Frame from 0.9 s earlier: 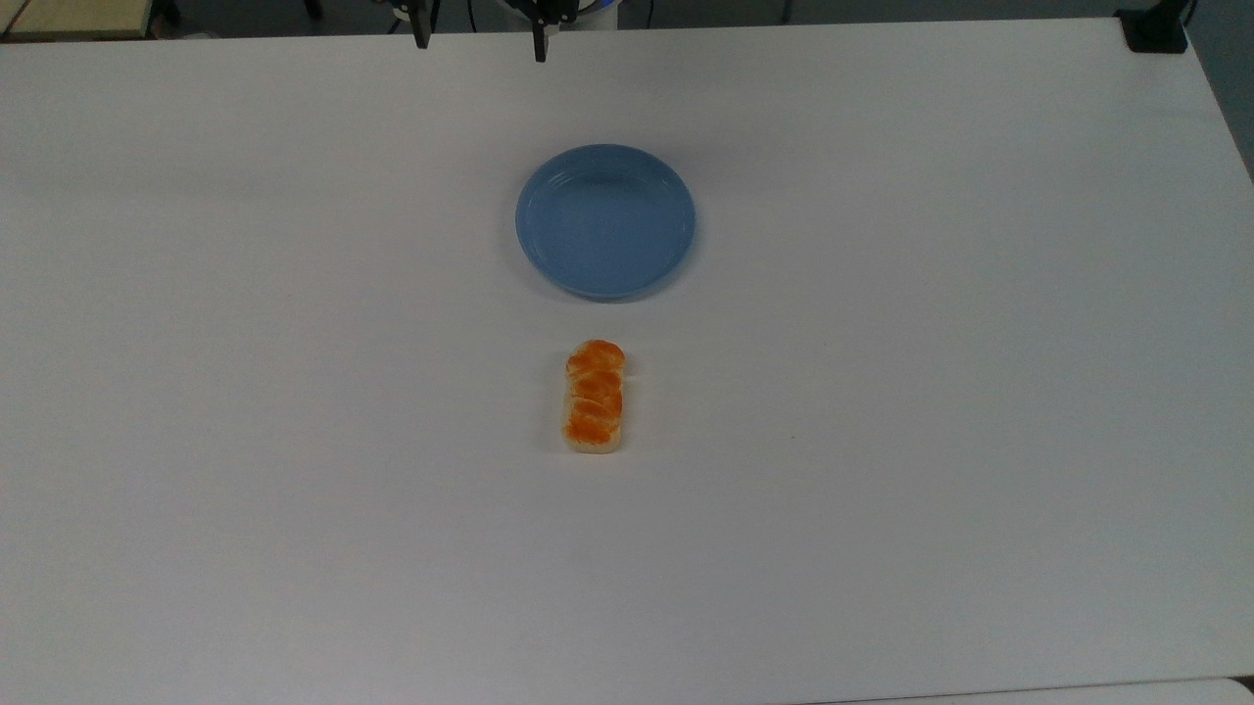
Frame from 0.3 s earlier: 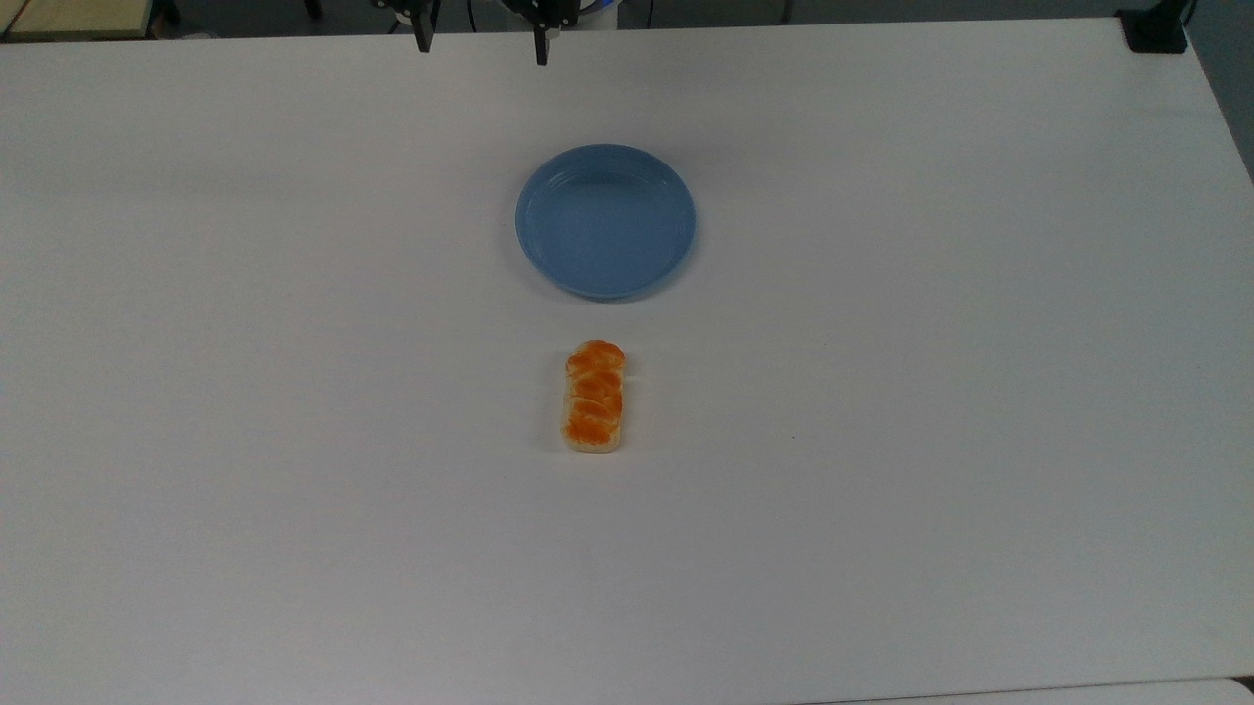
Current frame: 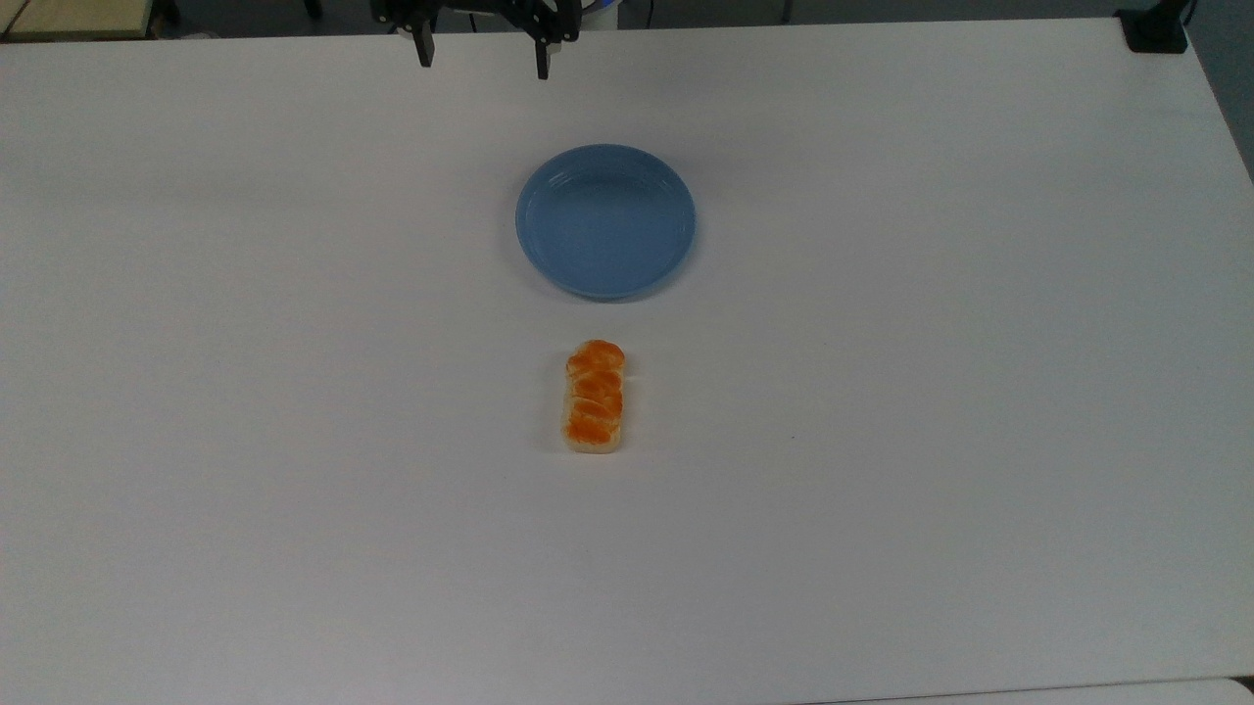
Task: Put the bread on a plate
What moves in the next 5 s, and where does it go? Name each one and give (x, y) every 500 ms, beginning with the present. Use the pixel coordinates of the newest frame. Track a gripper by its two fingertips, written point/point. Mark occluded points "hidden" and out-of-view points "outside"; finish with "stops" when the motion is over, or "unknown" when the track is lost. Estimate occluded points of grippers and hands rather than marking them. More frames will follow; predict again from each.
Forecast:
golden bread roll: (596, 396) (596, 396) (596, 396) (596, 396) (598, 399) (596, 352) (589, 265) (594, 229) stops
gripper: (431, 58)/(536, 68) (470, 162)/(572, 168) (548, 307)/(642, 308) (563, 397)/(652, 402) (575, 418)/(624, 420) (575, 388)/(621, 390) (566, 277)/(611, 279) (575, 244)/(617, 244) (577, 249)/(621, 248) (566, 242)/(646, 240) (544, 191)/(635, 194)

